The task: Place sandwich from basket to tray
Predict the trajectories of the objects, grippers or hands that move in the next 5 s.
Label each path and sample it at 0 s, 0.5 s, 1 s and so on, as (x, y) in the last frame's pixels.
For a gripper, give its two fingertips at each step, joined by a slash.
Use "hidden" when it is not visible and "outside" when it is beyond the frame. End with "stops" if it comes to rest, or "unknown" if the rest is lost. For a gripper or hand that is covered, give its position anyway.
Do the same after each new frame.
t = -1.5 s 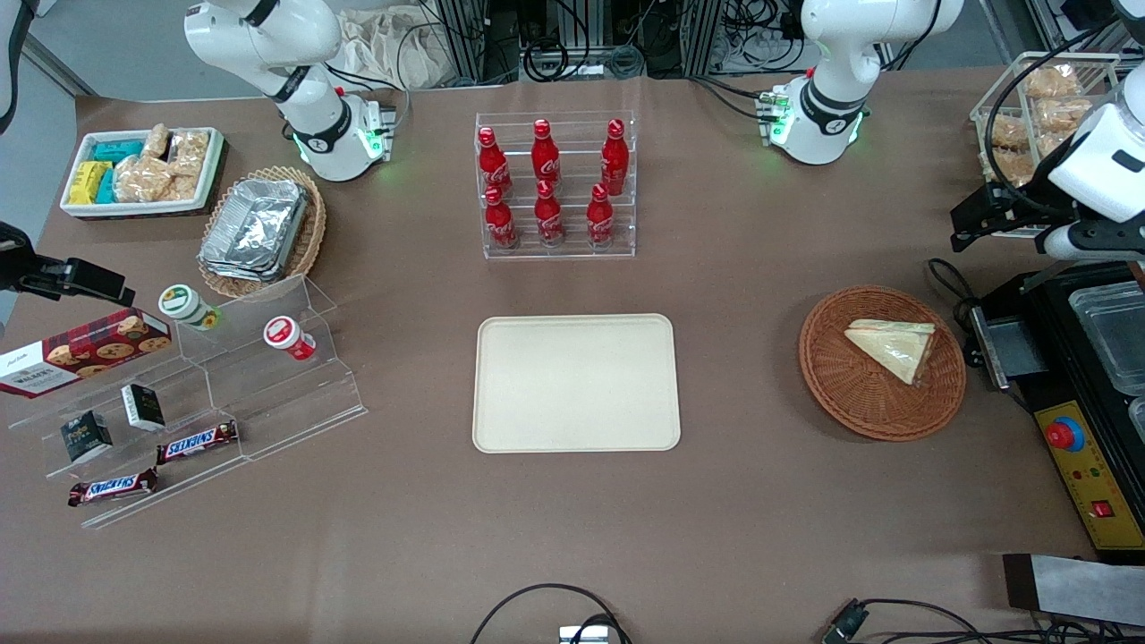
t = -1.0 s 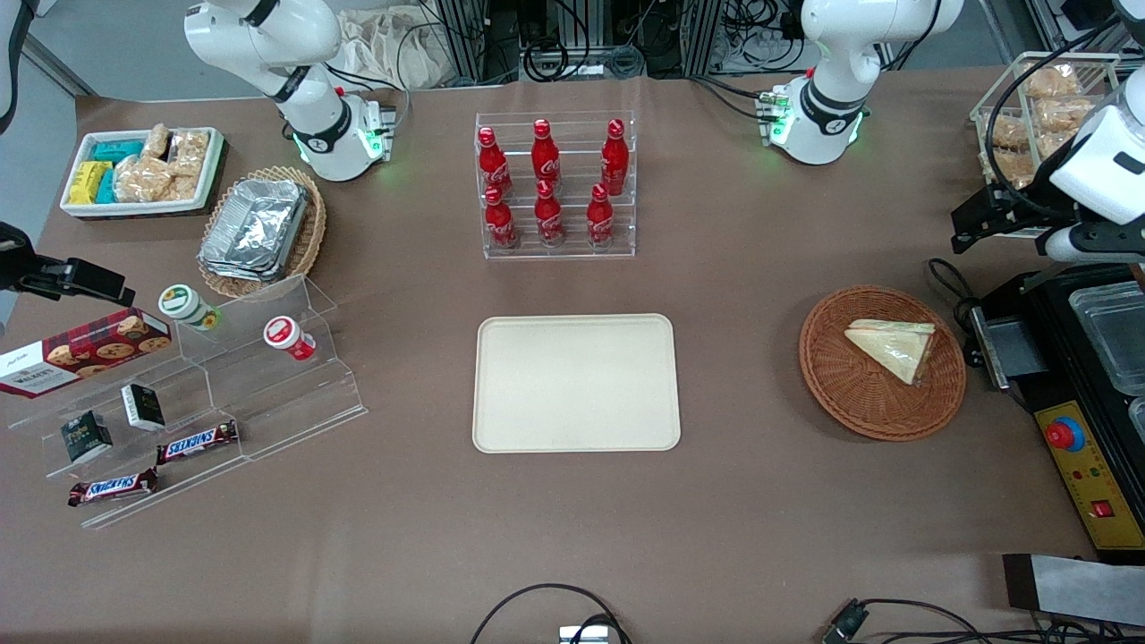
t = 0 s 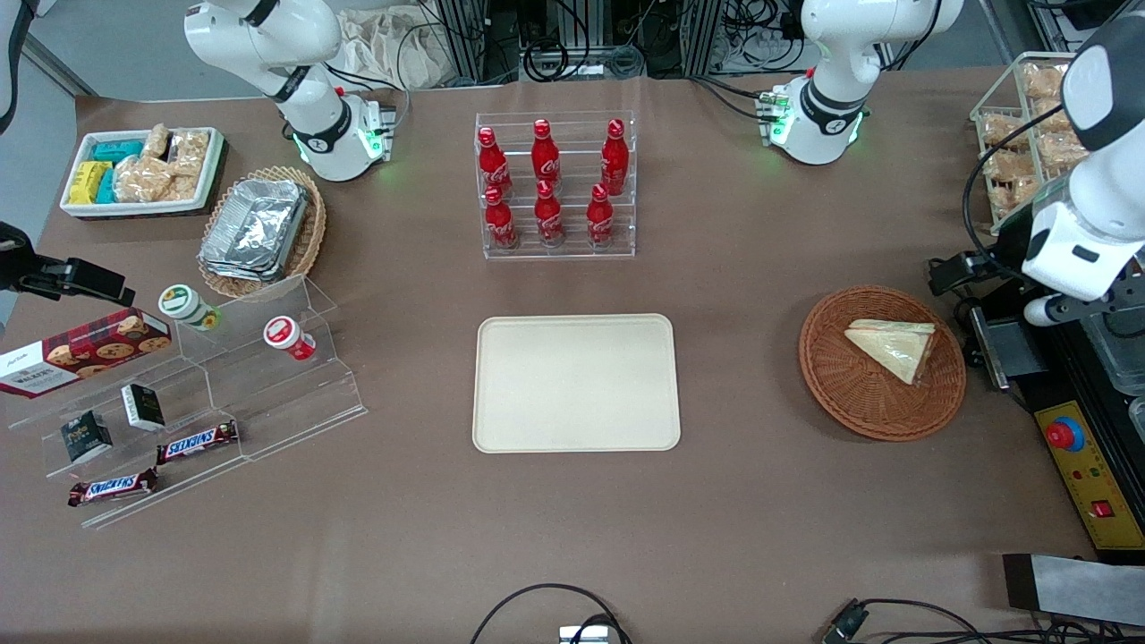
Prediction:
gripper: (935, 291)/(996, 274) (937, 324)/(983, 298) (931, 334)/(962, 300) (923, 346)/(948, 310) (913, 351)/(936, 316) (907, 356)/(929, 321) (904, 359)/(925, 324) (899, 357)/(915, 328) (900, 352)/(910, 336) (908, 354)/(919, 339) (906, 353)/(926, 342)

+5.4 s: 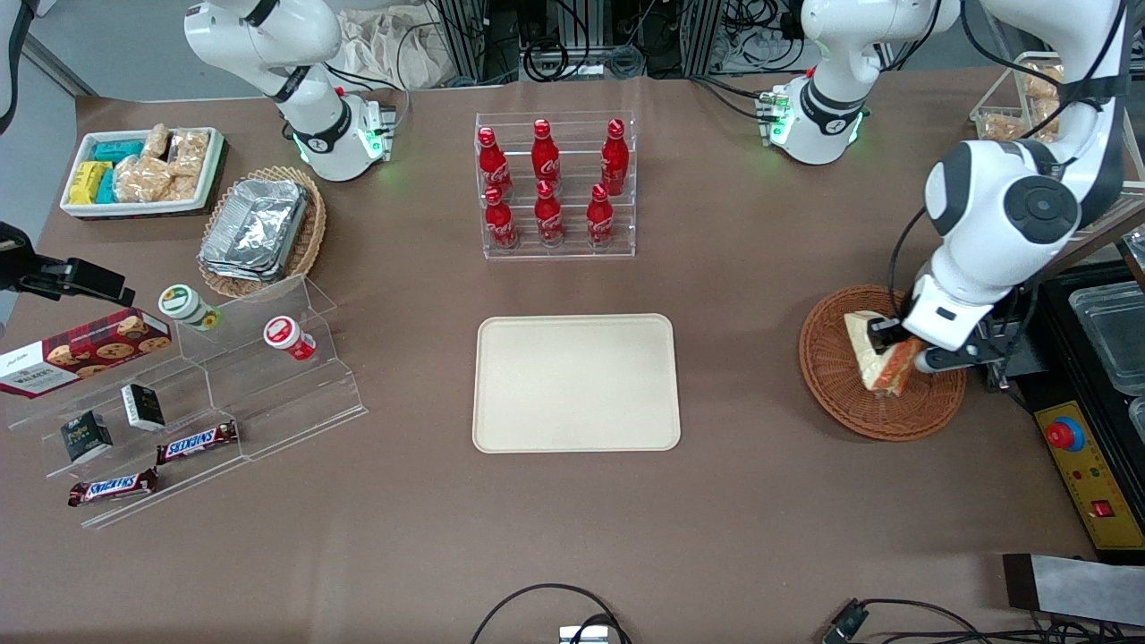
triangular sandwich: (882, 351) (798, 342) (733, 351) (683, 358) (651, 364) (632, 367) stops
gripper: (877, 349)/(901, 344) (795, 334)/(821, 333) (721, 335)/(744, 333) (660, 358)/(683, 356) (622, 364)/(644, 364) (624, 366)/(646, 365) (622, 367)/(653, 365) (623, 382)/(668, 376) (647, 409)/(698, 392) (717, 427)/(771, 401) (766, 416)/(824, 392)

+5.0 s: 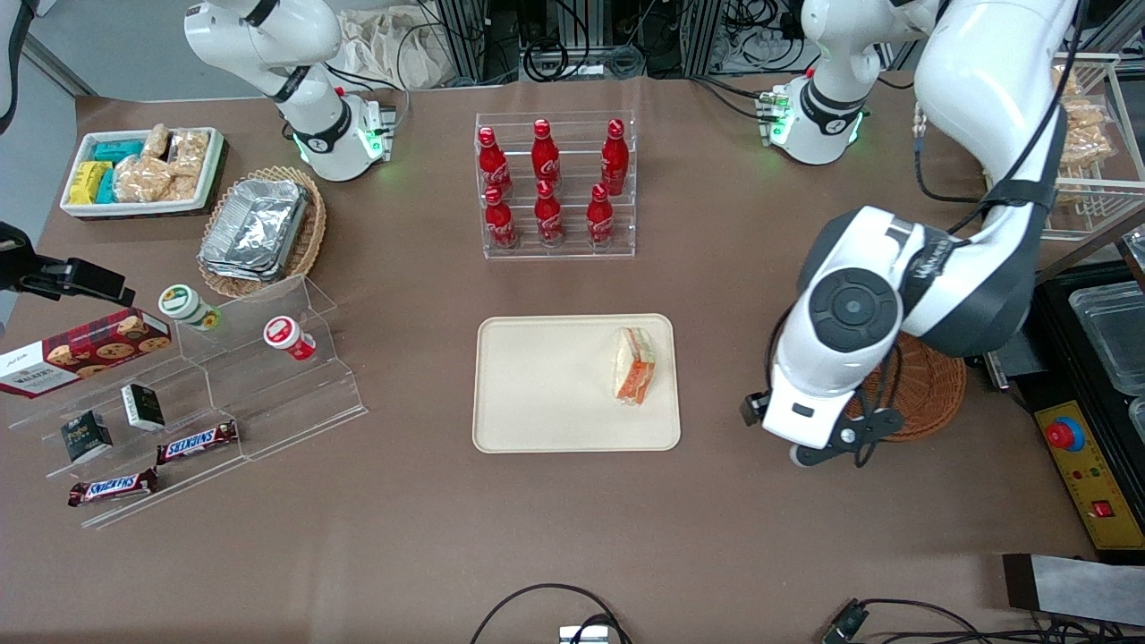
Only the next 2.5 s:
gripper: (764, 417)/(822, 392) (836, 397)/(901, 378) (900, 360)/(969, 347) (957, 297)/(1034, 288) (966, 243)/(1045, 238) (970, 236)/(1047, 234)

